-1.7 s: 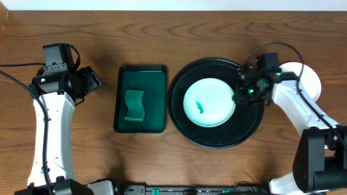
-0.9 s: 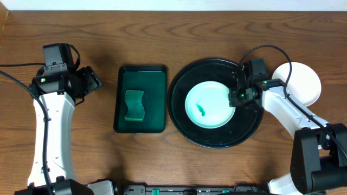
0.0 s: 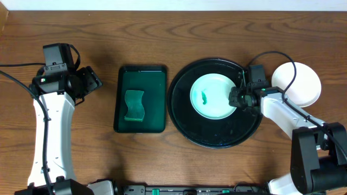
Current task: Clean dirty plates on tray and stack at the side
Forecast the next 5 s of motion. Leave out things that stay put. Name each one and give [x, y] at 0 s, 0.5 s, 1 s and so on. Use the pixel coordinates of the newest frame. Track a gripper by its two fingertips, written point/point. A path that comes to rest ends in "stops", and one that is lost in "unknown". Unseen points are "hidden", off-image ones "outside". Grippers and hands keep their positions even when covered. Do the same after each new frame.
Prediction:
robot's left gripper: [73, 92]/[93, 80] [73, 92]/[93, 80] [73, 92]/[93, 80] [73, 92]/[93, 80] [73, 92]/[93, 80] [73, 92]/[93, 80] [73, 92]/[93, 80] [73, 92]/[93, 80] [73, 92]/[93, 80] [90, 104]/[109, 92] [105, 104]/[121, 95]
robot's right gripper: [229, 97]/[239, 99] [233, 92]/[240, 92] [236, 93]/[236, 93] [234, 97]/[234, 97] [233, 100]/[233, 100] [230, 98]/[238, 99] stops

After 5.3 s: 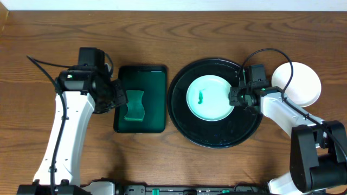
mint green plate: [210, 98] [210, 98] [210, 98] [210, 98] [210, 98] [210, 98] [210, 98] [210, 98] [210, 99] [209, 102] [207, 106]
green sponge: [134, 106] [134, 106] [134, 106] [134, 106] [134, 106] [134, 106] [134, 106] [132, 106] [129, 99] [128, 96] [127, 93]
robot's left gripper: [114, 102]/[125, 98] [116, 103]/[127, 99] [121, 102]/[132, 99] [126, 102]/[136, 100] [127, 104]/[137, 103] [130, 105]/[140, 103] [133, 106]/[135, 105] [133, 105]/[134, 104] [128, 98]/[129, 97] [127, 96]/[128, 96] [125, 91]/[127, 91]
robot's right gripper: [229, 96]/[238, 96] [229, 96]/[238, 97] [229, 96]/[238, 97] [229, 96]/[238, 97] [229, 96]/[238, 97] [229, 96]/[238, 97] [229, 96]/[238, 97] [234, 96]/[234, 96] [232, 97]/[233, 97] [232, 105]/[232, 105] [231, 107]/[231, 107]

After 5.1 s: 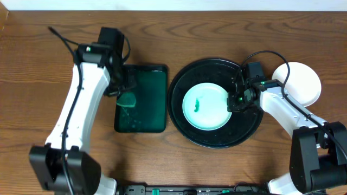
green sponge: [126, 93] [127, 92] [134, 90] [136, 96] [138, 102] [139, 104] [139, 104] [138, 100] [138, 93] [161, 88] [183, 89]
robot's left gripper: [125, 89]/[126, 88] [126, 89]/[128, 89] [134, 87]/[136, 87] [139, 92]/[140, 92] [139, 100]/[140, 100] [139, 100]/[140, 100] [139, 101]/[140, 101] [139, 101]/[141, 100] [137, 91]/[138, 91] [158, 80]/[159, 80] [189, 84]/[191, 84]
robot's right gripper: [231, 107]/[231, 107] [226, 103]/[235, 104] [230, 102]/[230, 102] [230, 102]/[230, 102] [230, 102]/[230, 102] [230, 102]/[230, 102] [230, 102]/[230, 102] [230, 102]/[230, 102] [228, 103]/[228, 103] [227, 103]/[227, 103] [223, 102]/[228, 103]

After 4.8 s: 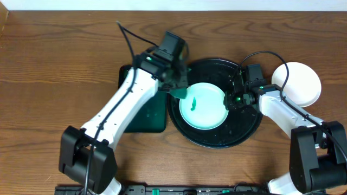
green sponge: [178, 85] [190, 96] [191, 97] [191, 98] [191, 101] [191, 104] [192, 103] [196, 98] [195, 98] [192, 103] [195, 103]
robot's left gripper: [181, 80]/[183, 80] [191, 91]/[192, 91] [192, 92]/[194, 92] [194, 94]/[195, 94] [190, 97]/[191, 97] [192, 101]/[193, 101] [193, 102]/[195, 102] [206, 105]/[207, 105] [195, 92]/[197, 92] [193, 102]/[194, 102] [200, 106]/[201, 106]

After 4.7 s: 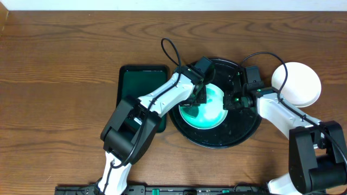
green sponge: [192, 105] [196, 102] [199, 101] [194, 106] [194, 108] [200, 107] [197, 102] [189, 102] [180, 101] [171, 100] [143, 100]
robot's left gripper: [194, 103]/[195, 103] [204, 109]/[205, 109] [198, 94]/[200, 94] [192, 103]/[193, 103] [194, 106]/[195, 106] [203, 106]/[204, 106] [199, 97]/[200, 97] [197, 105]/[198, 105] [207, 108]/[209, 108] [172, 95]/[173, 95] [143, 96]/[145, 96]

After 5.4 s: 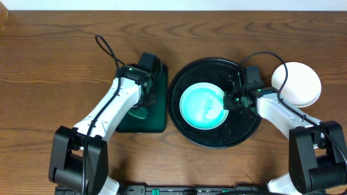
mint green plate: [204, 106] [204, 106] [204, 106] [204, 106] [204, 106] [204, 106] [203, 106] [204, 96] [201, 90] [190, 76] [162, 82]
robot's left gripper: [139, 101]/[140, 101] [133, 105]/[141, 104] [107, 86]/[127, 80] [66, 92]/[86, 79] stops
robot's right gripper: [226, 102]/[226, 102] [226, 101]/[226, 101] [226, 102]/[226, 102] [226, 102]/[226, 102] [223, 100]/[227, 100] [224, 101]/[227, 101] [226, 102]/[226, 102] [227, 92]/[227, 92] [229, 86]/[229, 86] [218, 68]/[218, 68] [185, 74]/[185, 74]

